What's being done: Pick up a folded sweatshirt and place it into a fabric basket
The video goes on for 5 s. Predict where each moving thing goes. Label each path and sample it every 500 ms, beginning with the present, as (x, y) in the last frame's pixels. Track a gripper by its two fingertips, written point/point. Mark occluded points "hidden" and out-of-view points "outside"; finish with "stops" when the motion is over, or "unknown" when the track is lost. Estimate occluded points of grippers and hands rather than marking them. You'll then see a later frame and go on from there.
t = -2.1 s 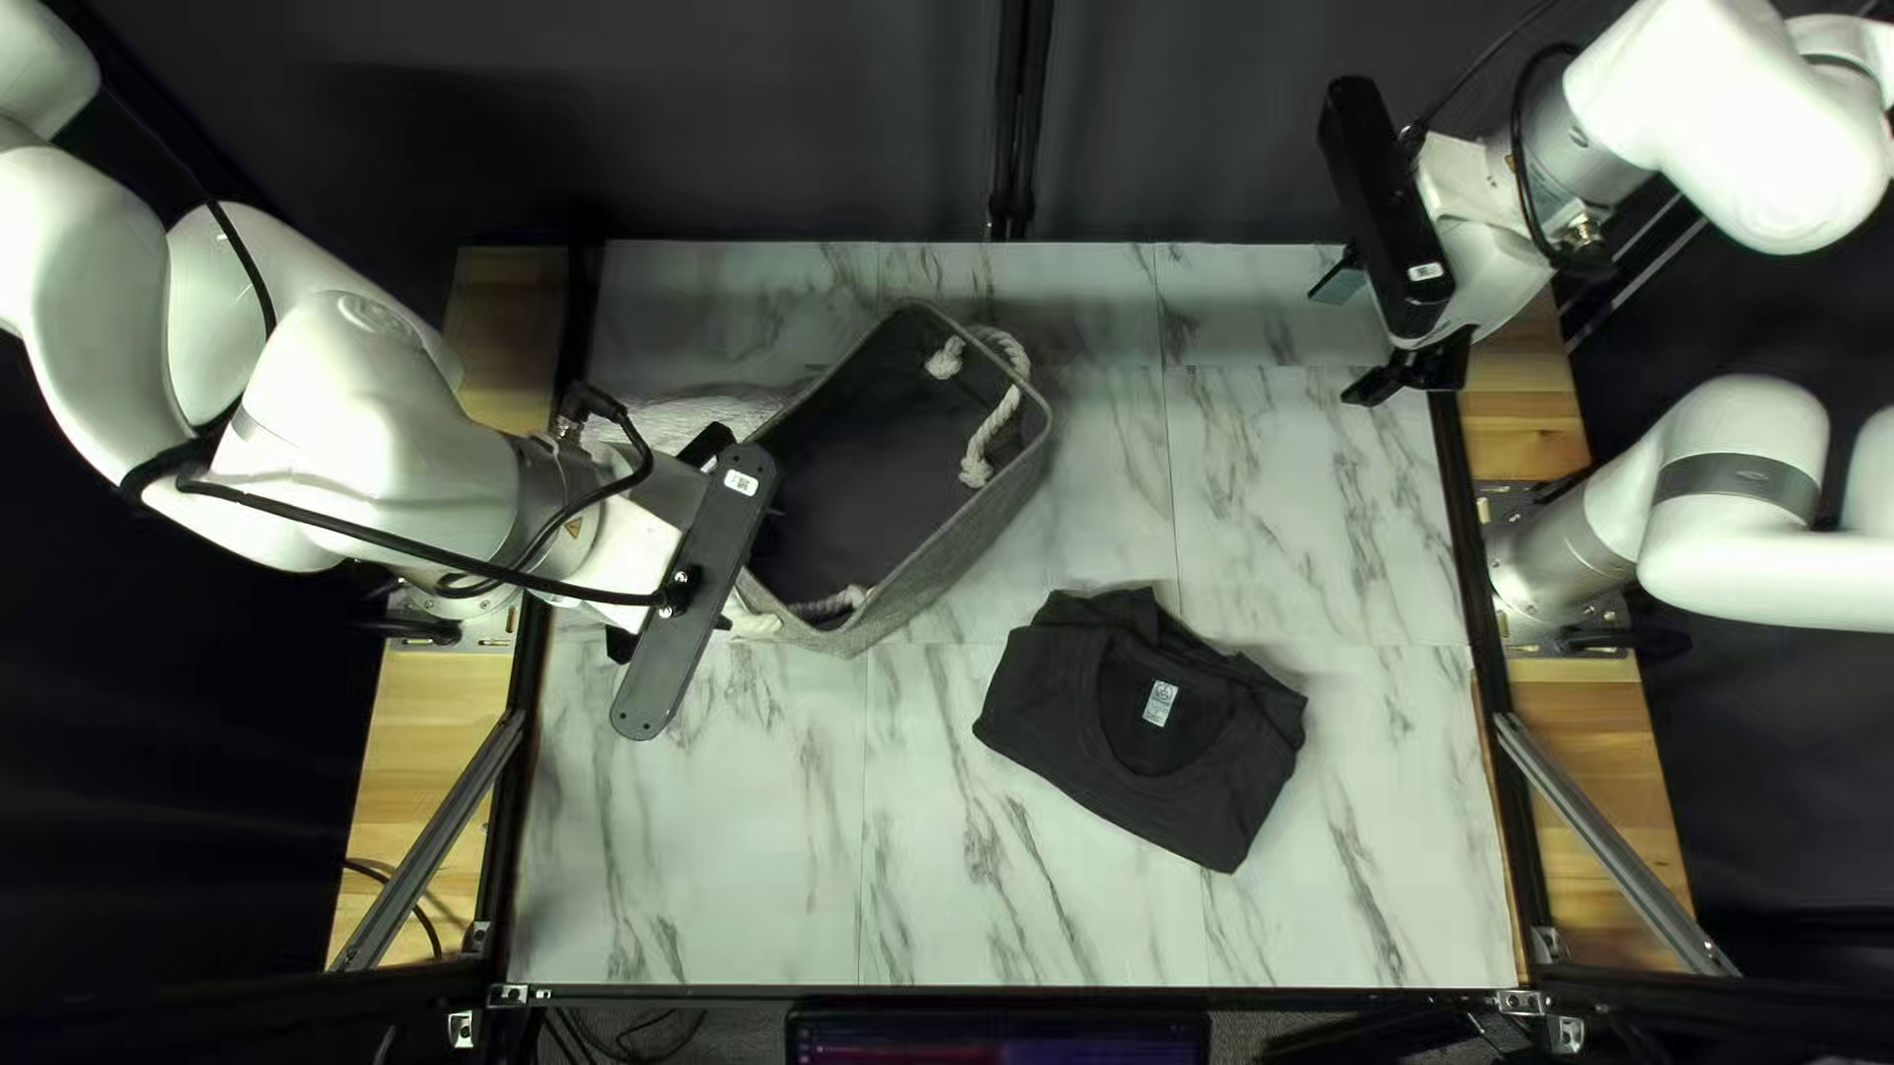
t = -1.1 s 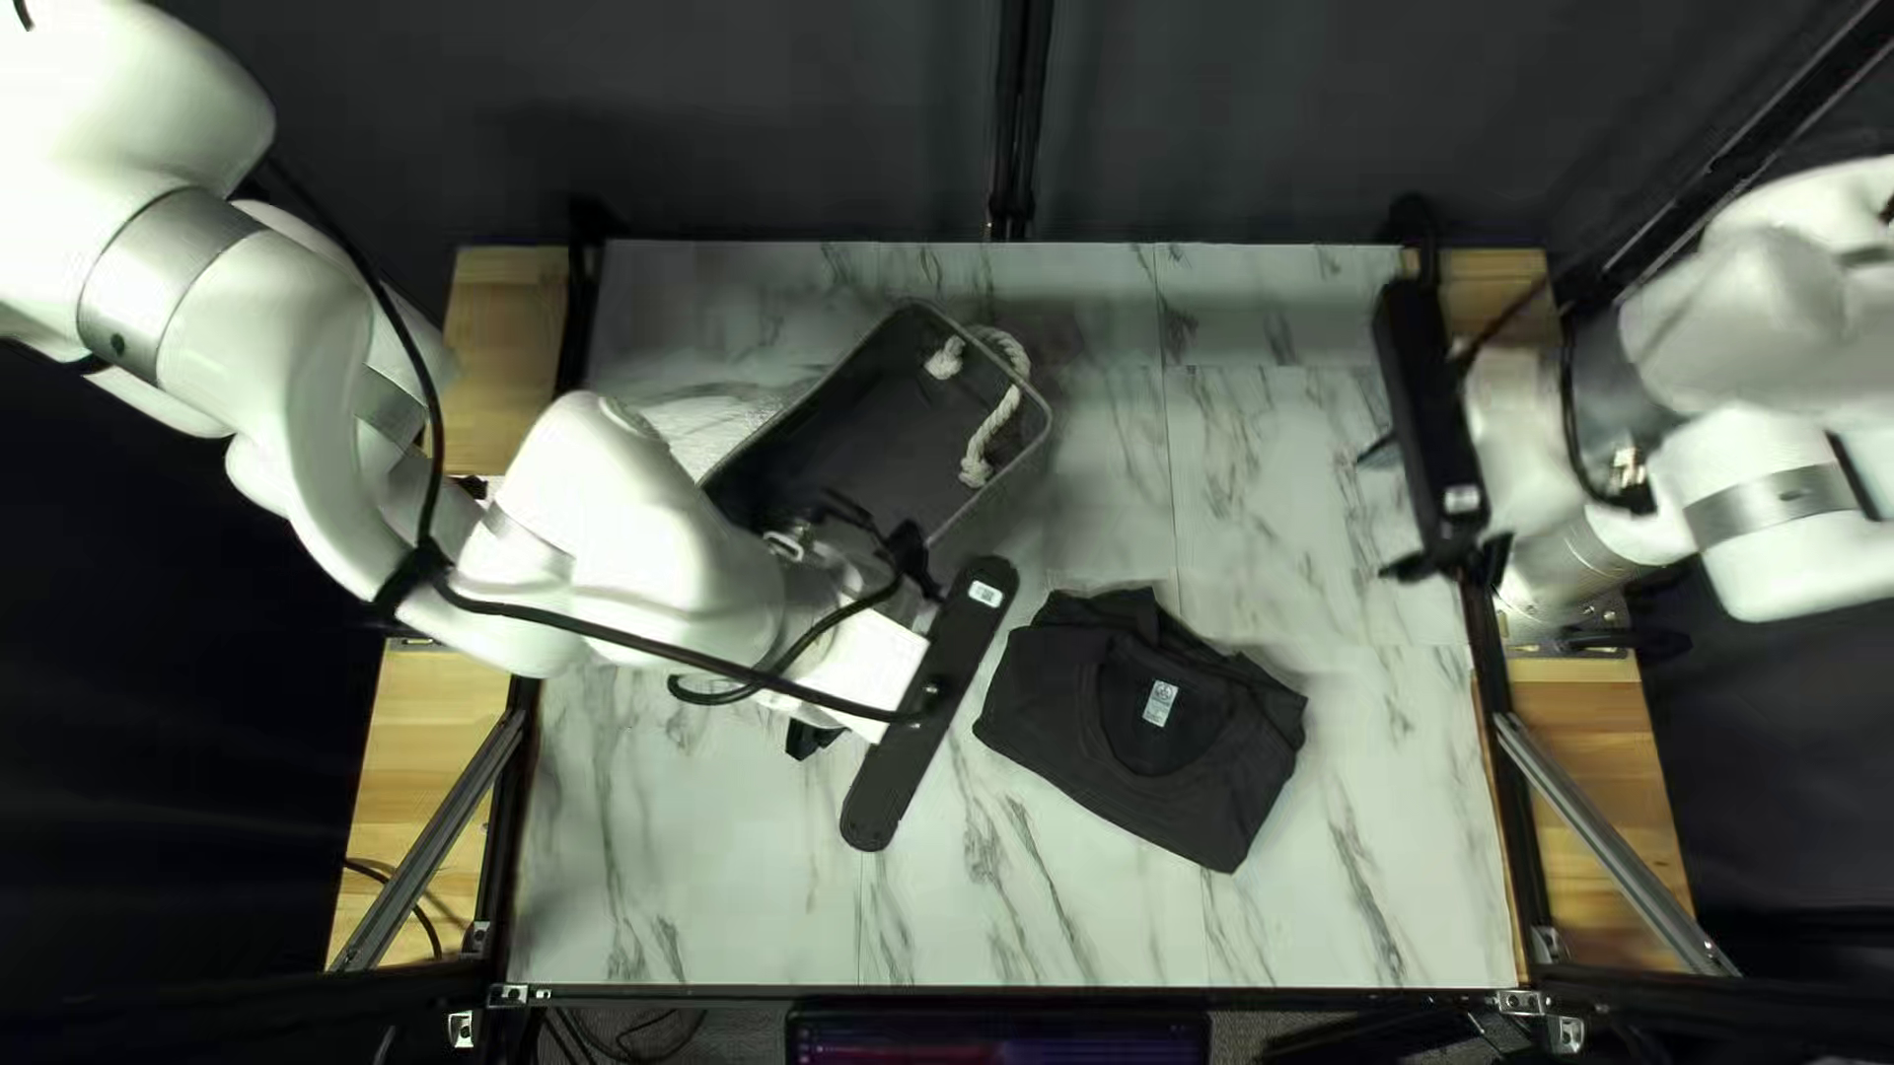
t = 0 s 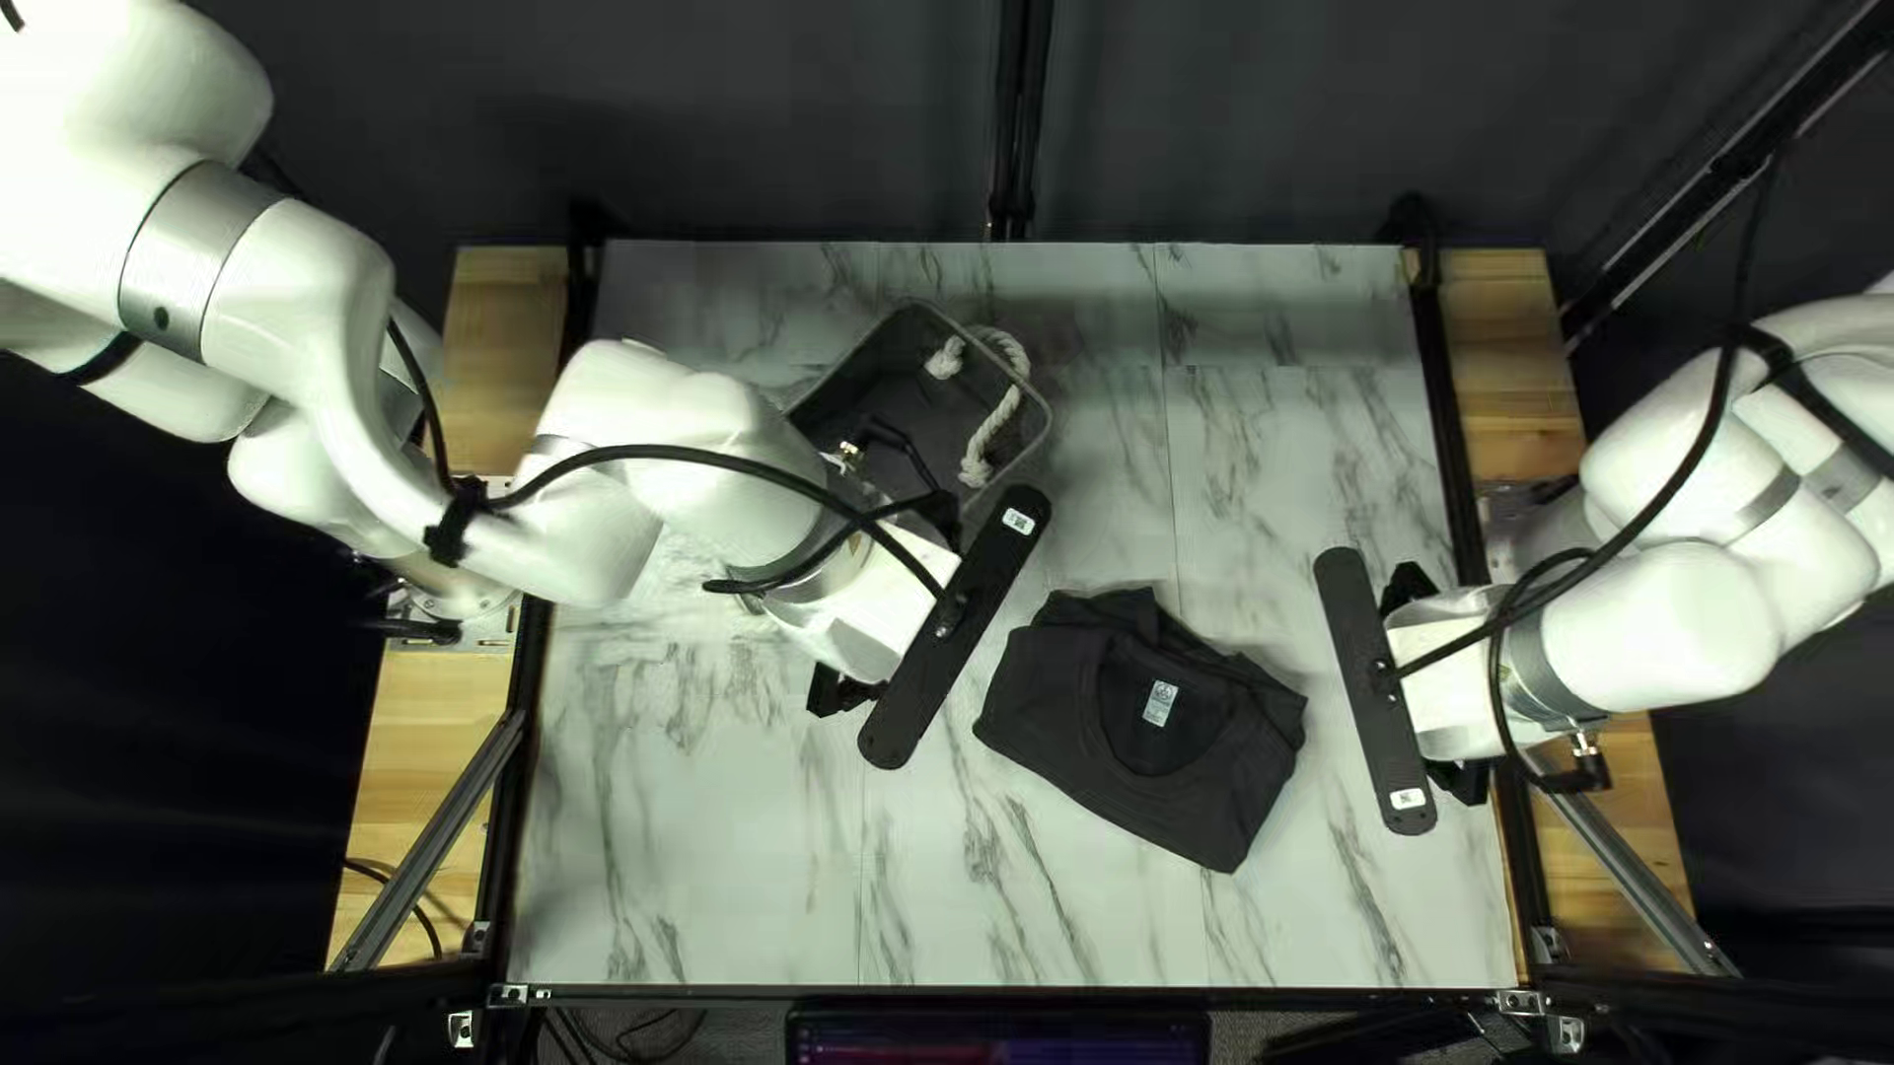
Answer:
left gripper: (912, 710)/(988, 598) (934, 710)/(1011, 606) (953, 719)/(1036, 618) (946, 714)/(1029, 623) (940, 711)/(1023, 622) (938, 710)/(1019, 621) (939, 709)/(1021, 621) (941, 708)/(1025, 621) (941, 707)/(1027, 621) (958, 698)/(1039, 609) (1036, 698)/(1098, 606)
right gripper: (1338, 639)/(1367, 760) (1335, 667)/(1367, 783) (1284, 707)/(1326, 811) (1250, 705)/(1295, 808) (1237, 706)/(1284, 806) (1233, 713)/(1288, 807) (1222, 715)/(1281, 805) (1207, 713)/(1266, 800) (1216, 741)/(1239, 773) (1231, 756)/(1246, 773) (1234, 760)/(1249, 778)

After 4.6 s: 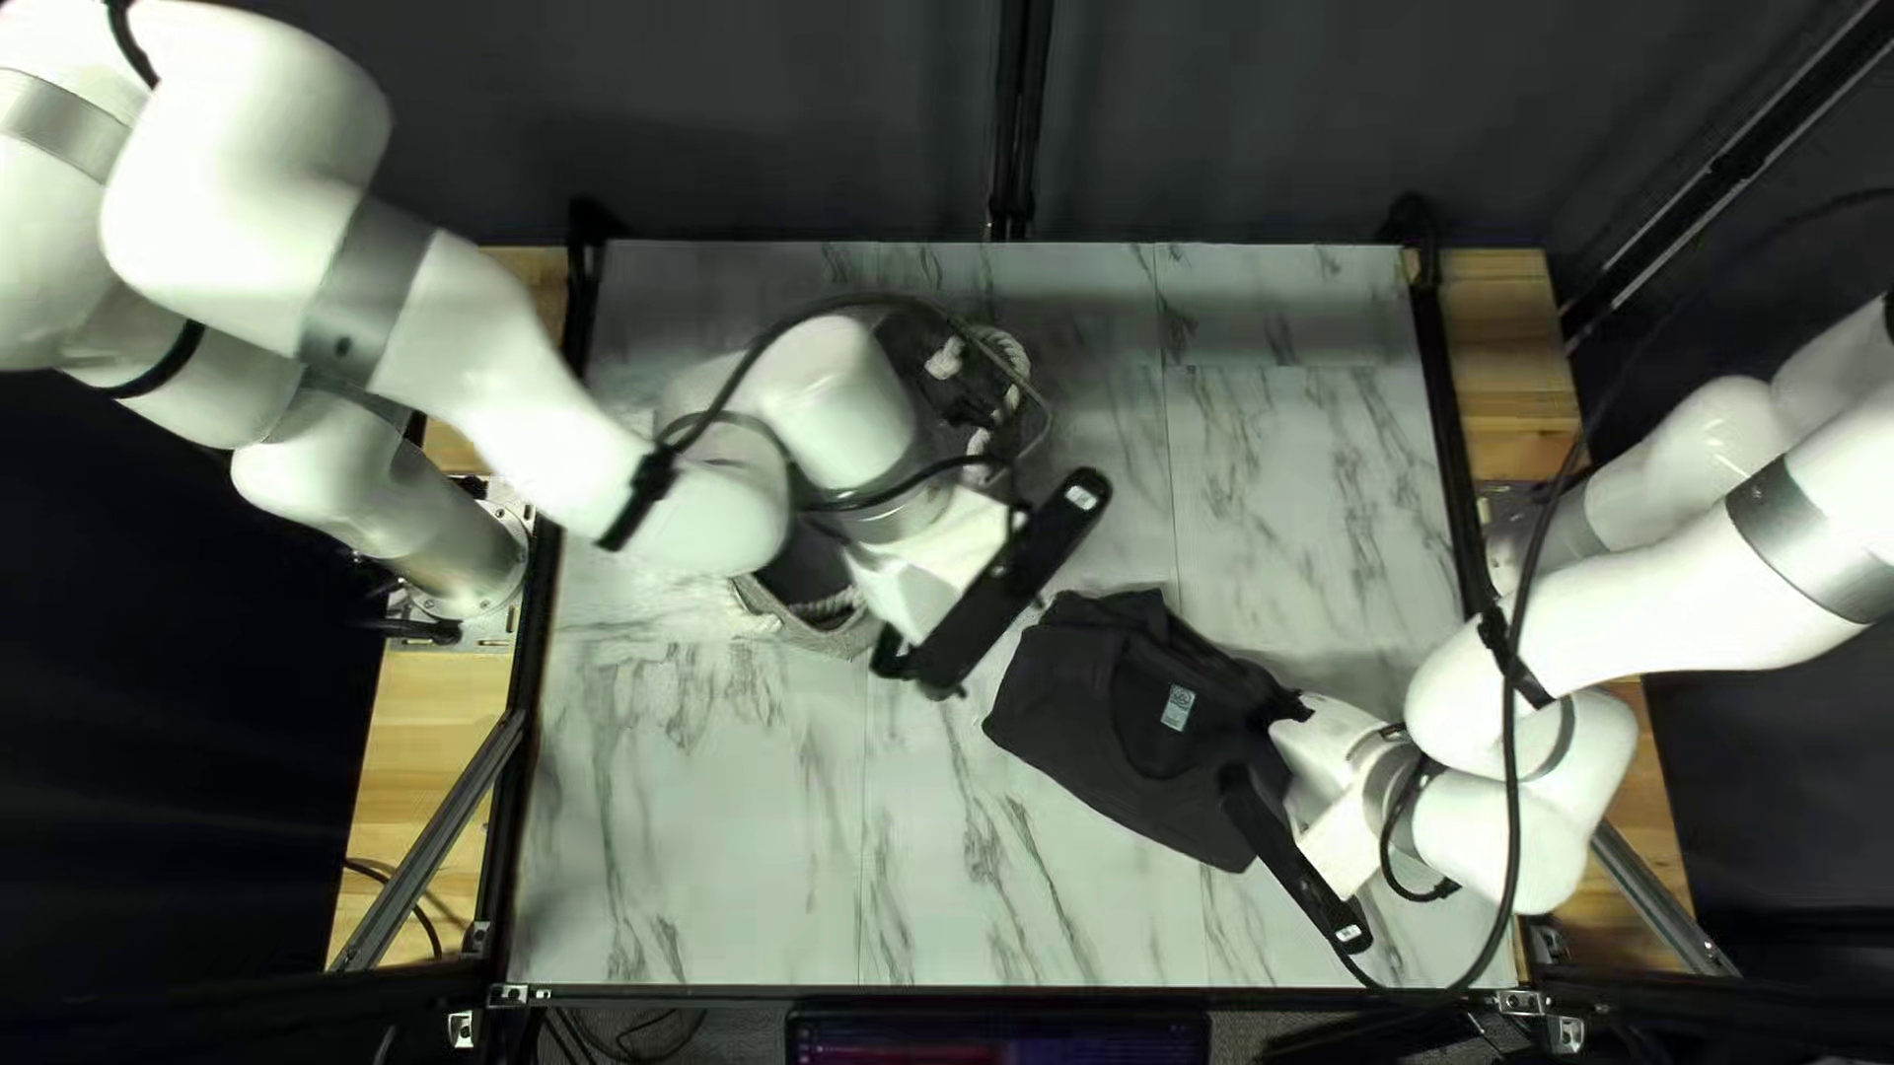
folded black sweatshirt: (1151, 728) (1151, 731) (1145, 733) (1142, 734) (1140, 736) (1140, 737) (1157, 739) (1156, 717) (1092, 648) (1001, 560) (909, 473)
left gripper: (962, 695)/(1042, 606) (1051, 698)/(1109, 607) (1048, 705)/(1091, 613) (1048, 700)/(1078, 626) (1049, 689)/(1068, 643) (1051, 678)/(1060, 660) (1070, 686)/(1079, 668) (1055, 669)/(1066, 653) (979, 602)/(990, 587) (882, 516)/(892, 501) (784, 430)/(794, 416)
right gripper: (1234, 757)/(1249, 775) (1234, 760)/(1249, 778) (1226, 765)/(1240, 782) (1221, 767)/(1236, 785) (1219, 768)/(1233, 786) (1217, 769)/(1232, 787) (1233, 767)/(1248, 785) (1255, 738)/(1268, 756) (1194, 644)/(1205, 661) (1085, 522)/(1095, 540) (976, 401)/(985, 418)

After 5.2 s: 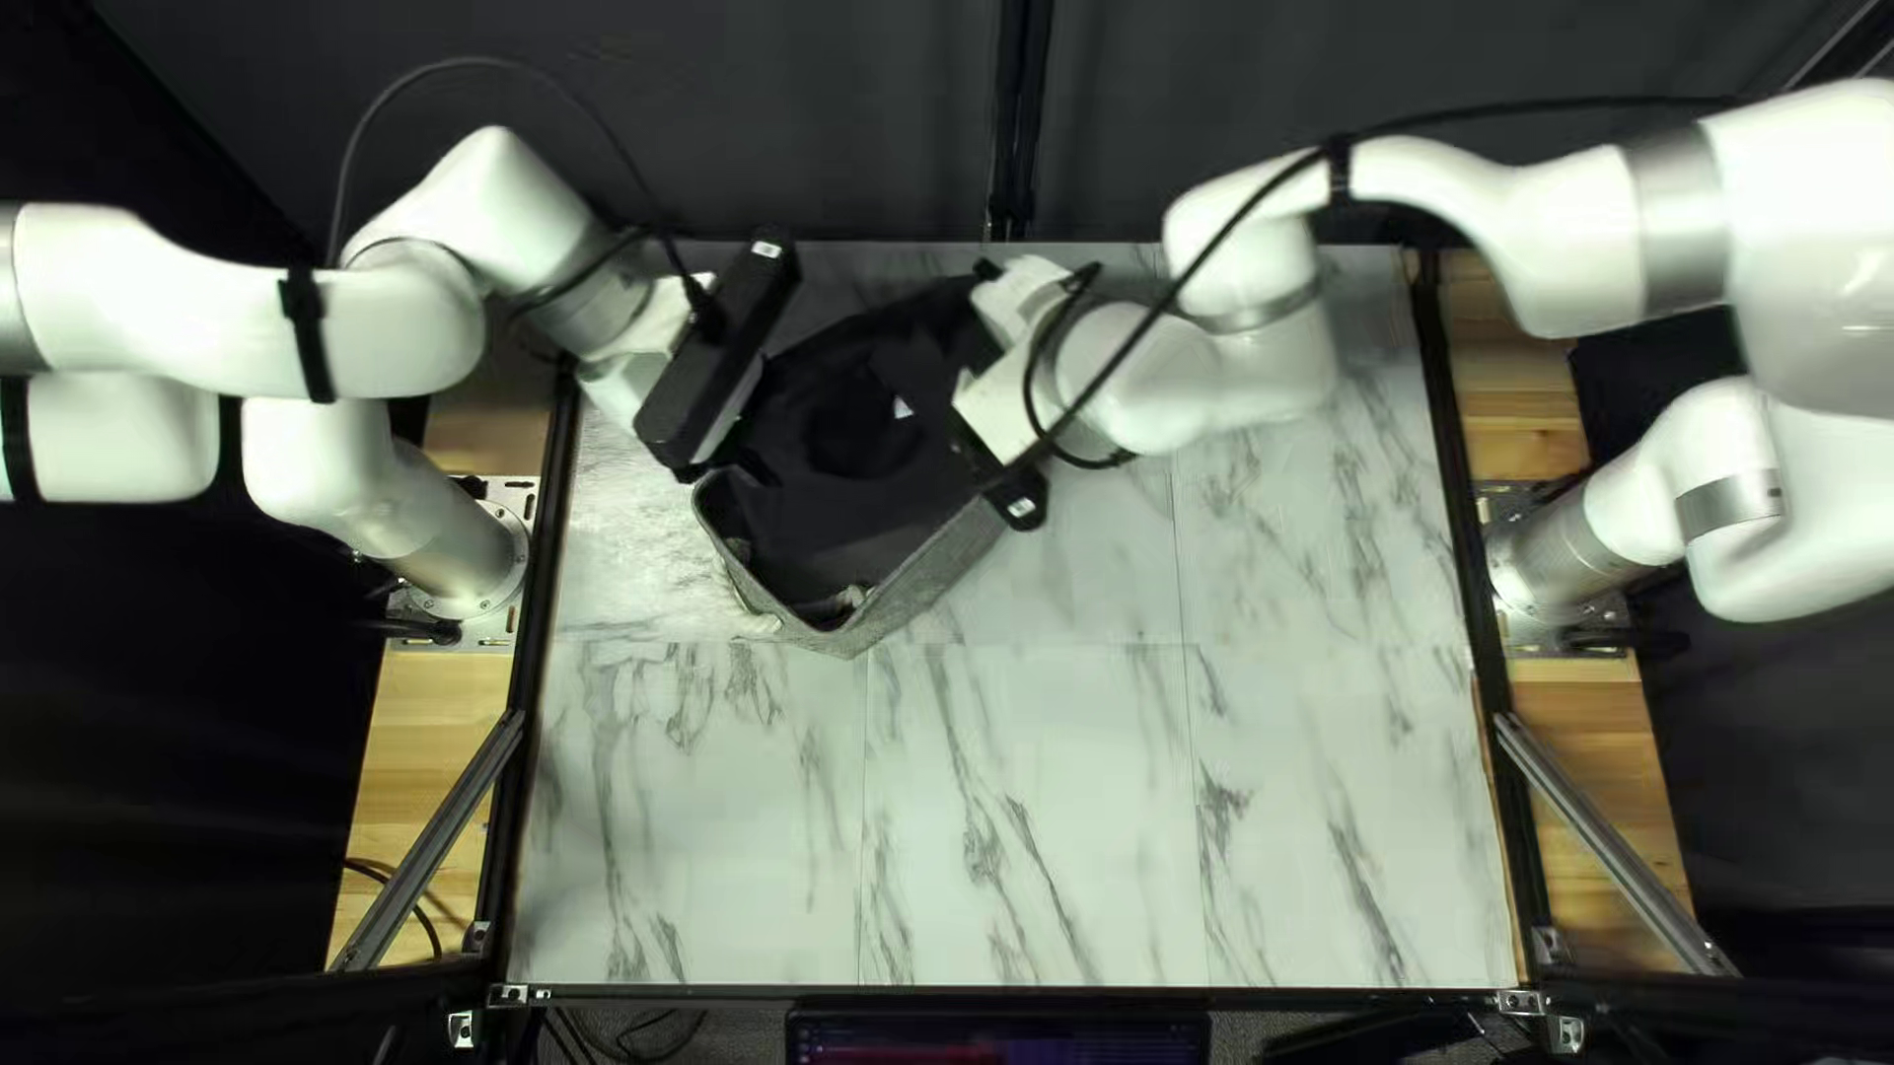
folded black sweatshirt: (873, 438) (862, 441) (851, 443) (853, 458) (862, 473) (872, 486) stops
left gripper: (746, 396)/(755, 382) (746, 406)/(755, 391) (746, 416)/(755, 401) (748, 464)/(779, 401) (748, 498)/(795, 399) (751, 512)/(802, 404) (759, 530)/(817, 420) (769, 543)/(837, 436) (755, 538)/(824, 426) (762, 552)/(853, 460) (782, 534)/(886, 467)
right gripper: (932, 352)/(941, 370) (919, 349)/(929, 367) (905, 347)/(916, 364) (890, 328)/(929, 390) (952, 303)/(1008, 401) (1062, 283)/(1118, 393) (1135, 291)/(1170, 412) (1176, 292)/(1192, 419) (1207, 274)/(1215, 404) (1227, 255)/(1227, 385) (1277, 232)/(1267, 364)

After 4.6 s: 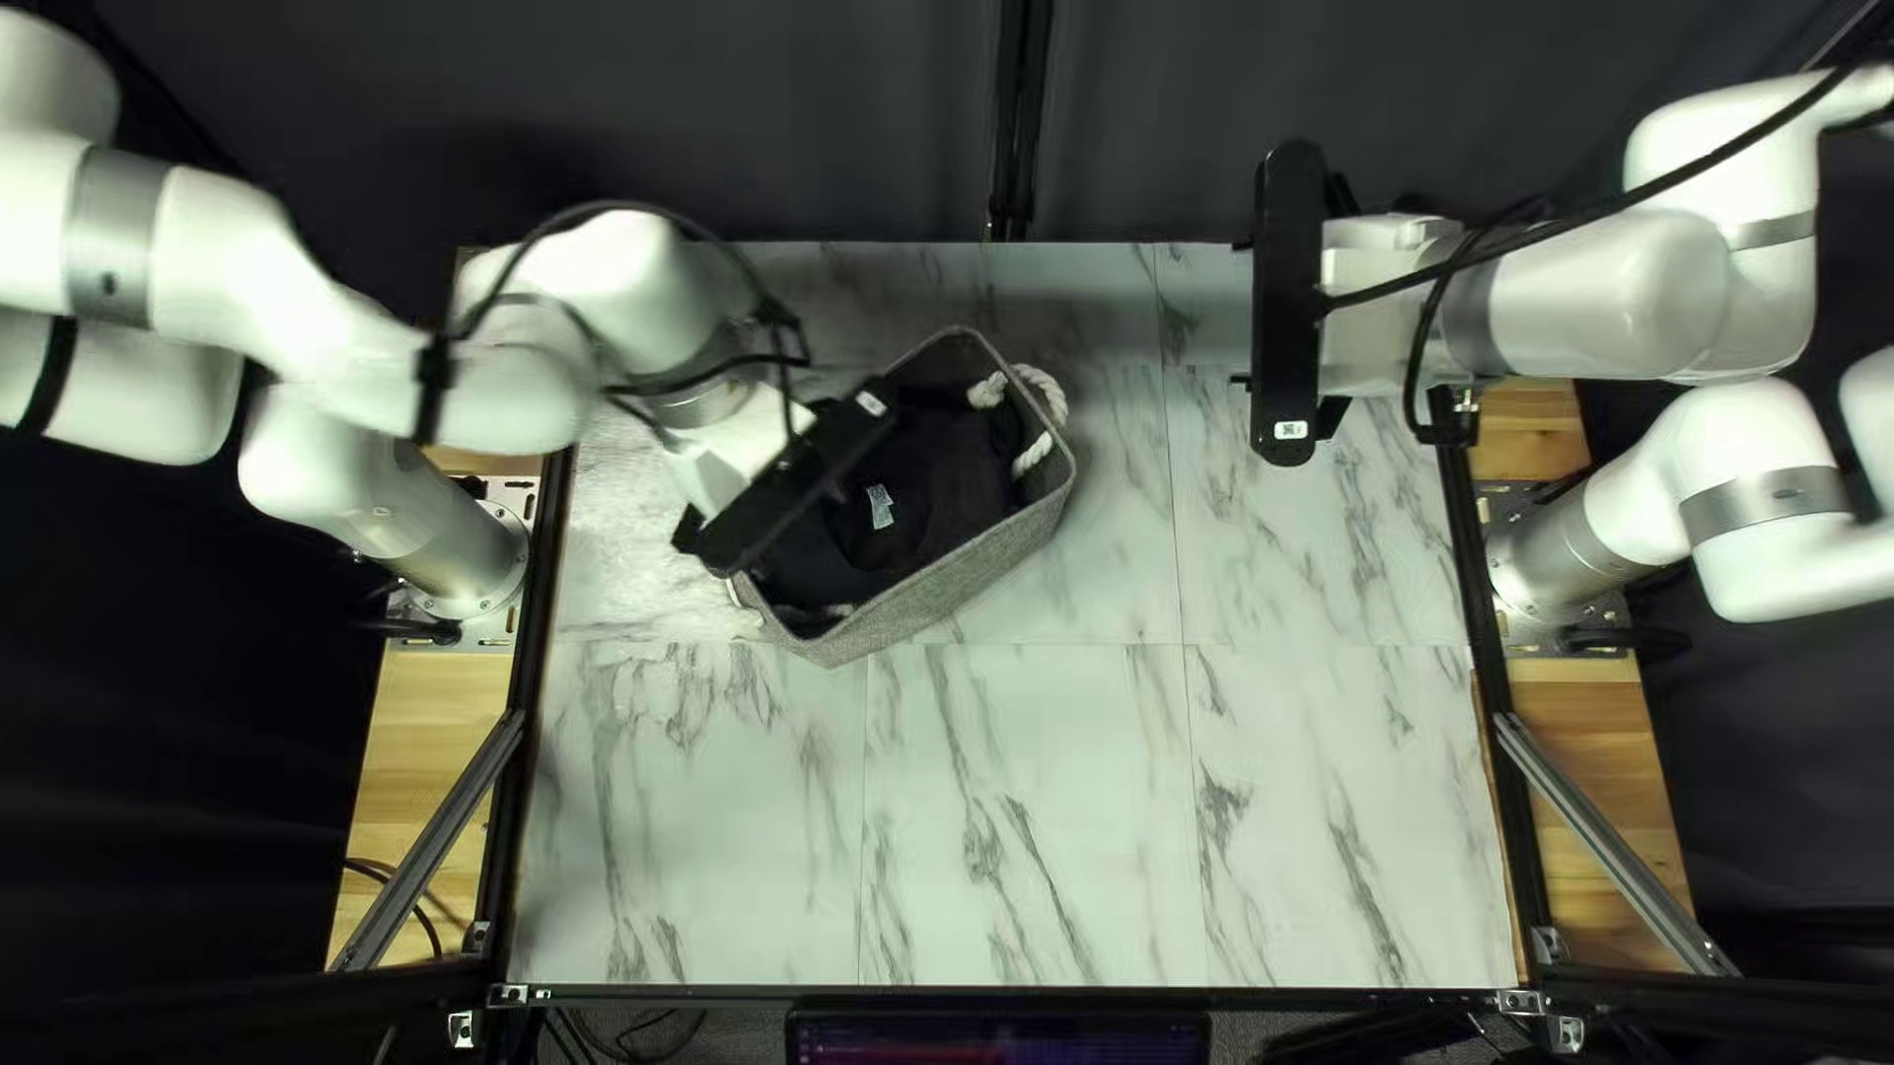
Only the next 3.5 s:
left gripper: (769, 559)/(870, 476) (787, 525)/(892, 464) (779, 534)/(881, 475) (789, 560)/(883, 493) (769, 546)/(864, 474) (755, 531)/(847, 447) (770, 539)/(851, 447) (784, 553)/(861, 467)
right gripper: (1234, 248)/(1231, 379) (1293, 226)/(1280, 359) (1307, 222)/(1293, 355) (1294, 231)/(1279, 364) (1292, 235)/(1277, 369) (1299, 235)/(1285, 369) (1312, 232)/(1296, 366) (1317, 231)/(1299, 364)

